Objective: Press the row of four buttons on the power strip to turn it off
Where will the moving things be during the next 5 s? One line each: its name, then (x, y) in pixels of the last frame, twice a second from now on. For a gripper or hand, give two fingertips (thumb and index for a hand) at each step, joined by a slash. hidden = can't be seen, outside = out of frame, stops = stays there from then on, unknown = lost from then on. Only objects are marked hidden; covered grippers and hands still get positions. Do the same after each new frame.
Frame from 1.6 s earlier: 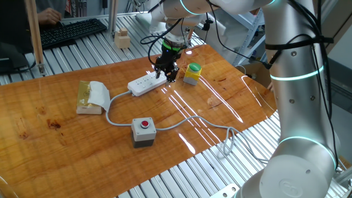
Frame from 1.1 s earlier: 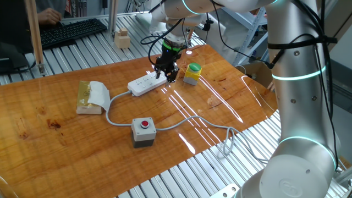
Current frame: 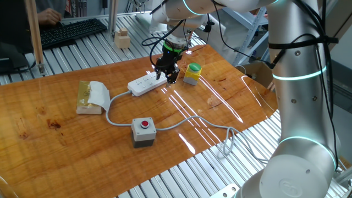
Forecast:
gripper: (158, 80)/(167, 86) (158, 80)/(167, 87) (158, 80)/(167, 87) (157, 80)/(166, 87) (157, 81)/(165, 88) (159, 79)/(168, 86) (161, 78)/(170, 84) stops

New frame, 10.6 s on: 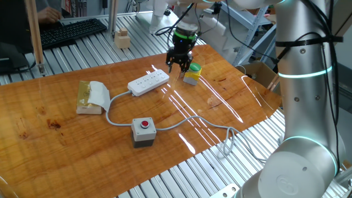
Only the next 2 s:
human hand: (57, 20)/(61, 18) (58, 19)/(62, 18) (59, 20)/(63, 18) (68, 17)/(73, 15) (82, 22)/(88, 16)
gripper: (170, 72)/(181, 77) (178, 72)/(181, 73) (182, 72)/(182, 72) (184, 74)/(184, 74) (185, 75)/(185, 75)

